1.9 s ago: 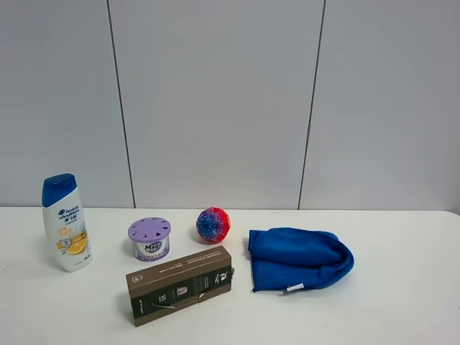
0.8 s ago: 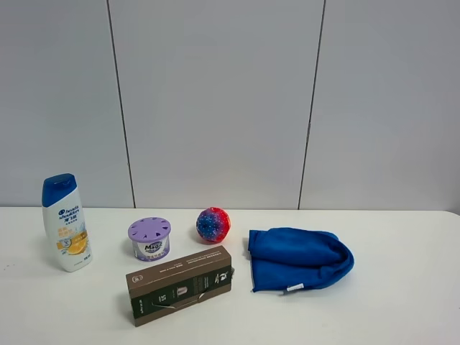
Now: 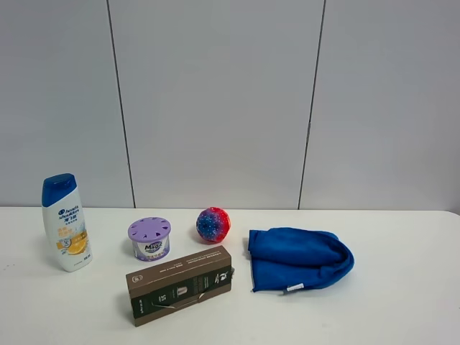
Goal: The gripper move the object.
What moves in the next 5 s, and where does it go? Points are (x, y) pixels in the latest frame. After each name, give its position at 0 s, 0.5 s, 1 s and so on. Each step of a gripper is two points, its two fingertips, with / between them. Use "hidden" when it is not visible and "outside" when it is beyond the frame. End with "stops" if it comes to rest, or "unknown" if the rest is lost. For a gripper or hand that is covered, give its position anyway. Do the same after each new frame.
black robot gripper: outside (9, 177)/(4, 174) (42, 225)/(39, 221) (76, 250)/(71, 245) (64, 238)/(55, 231) (70, 220)/(52, 211) (80, 226)/(54, 211) (89, 242)/(57, 220) (94, 243)/(62, 221) (98, 229)/(65, 212) (101, 235)/(68, 215)

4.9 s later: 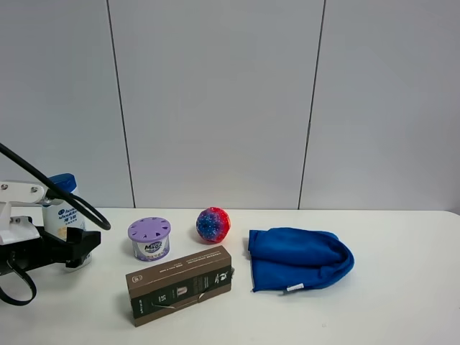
white shampoo bottle with blue cap: (67, 223) (67, 223) (67, 223) (68, 223) (70, 216) (73, 186) (77, 156) (121, 141) (168, 137) (221, 148) (241, 155)
black robot gripper: (100, 238)/(68, 218) (107, 224)/(71, 208) (104, 227)/(71, 211) (99, 231)/(73, 217) (96, 223)/(81, 214) (101, 195)/(87, 188) (107, 167)/(94, 162) (156, 155)/(141, 152) (205, 152)/(189, 150) (256, 165)/(239, 162) (275, 172)/(258, 168)

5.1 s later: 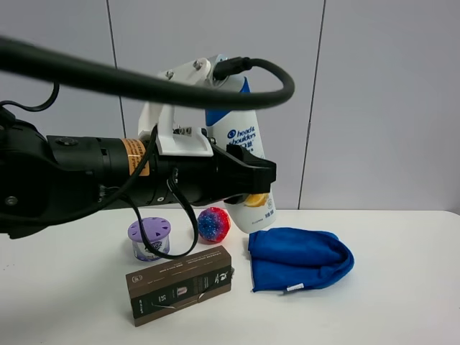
white shampoo bottle with blue cap: (241, 155) (248, 184) (255, 199) (258, 214) (261, 230) (257, 241) (251, 249) (248, 254) (245, 259) (245, 262) (245, 264)
black robot gripper: (275, 172)/(259, 169) (281, 198)/(264, 190) (287, 208)/(270, 200) (286, 229)/(269, 218) (284, 250)/(269, 236) (280, 264)/(265, 248) (274, 271)/(258, 255) (271, 275)/(255, 259) (268, 279)/(252, 263) (268, 282)/(252, 266) (268, 284)/(252, 268)

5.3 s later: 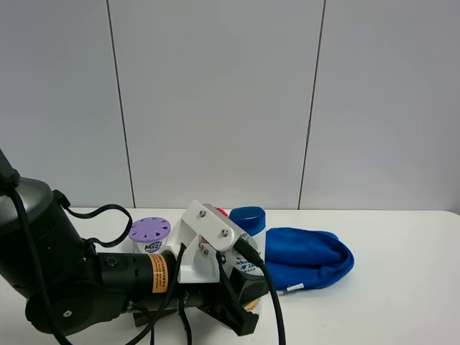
black robot gripper: (268, 285)/(252, 270) (274, 278)/(254, 258) (286, 277)/(251, 242) (290, 275)/(250, 235) (294, 259)/(248, 224) (299, 229)/(246, 203) (294, 168)/(240, 155) (228, 116)/(193, 117) (124, 89)/(106, 94) (42, 61)/(32, 68) outside

